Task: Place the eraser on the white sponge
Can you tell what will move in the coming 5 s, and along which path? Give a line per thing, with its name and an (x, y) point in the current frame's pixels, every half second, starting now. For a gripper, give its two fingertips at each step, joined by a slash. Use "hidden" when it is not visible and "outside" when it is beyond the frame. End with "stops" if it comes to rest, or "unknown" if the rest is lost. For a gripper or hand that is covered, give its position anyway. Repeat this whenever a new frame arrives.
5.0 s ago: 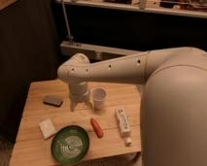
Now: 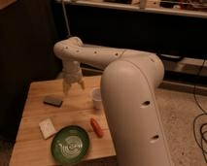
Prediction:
robot's right gripper: (65, 94)/(82, 88) (64, 94)/(80, 87) (64, 94)/(80, 86) (64, 91)/(78, 83) (59, 90)/(71, 80) (56, 93)/(67, 81) (55, 94)/(65, 82) (54, 95)/(64, 84) (53, 96)/(64, 85) (53, 97)/(63, 86) (52, 98)/(63, 87)

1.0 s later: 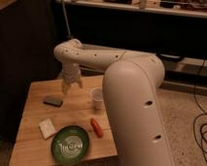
robot's right gripper: (64, 94)/(80, 86) (64, 91)/(78, 83) (59, 90)/(71, 80) (56, 93)/(67, 81) (55, 94)/(65, 82) (54, 95)/(64, 84) (53, 96)/(64, 85) (53, 97)/(63, 86) (52, 98)/(63, 87) (52, 99)/(63, 88) (52, 100)/(62, 89)

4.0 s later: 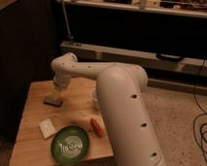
robot's right gripper: (52, 98)/(63, 87) (52, 99)/(63, 88) (52, 100)/(62, 89) (52, 101)/(62, 90) (52, 101)/(62, 90) (51, 101)/(62, 90) (51, 101)/(62, 90) (51, 101)/(62, 90) (51, 102)/(62, 91) (51, 102)/(61, 91) (50, 102)/(60, 91)

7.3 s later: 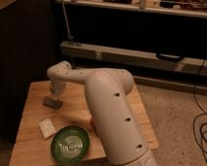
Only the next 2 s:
robot's right gripper: (53, 99)/(55, 97) (50, 103)/(59, 95) (49, 104)/(62, 92) (48, 104)/(61, 91) (46, 105)/(59, 92)

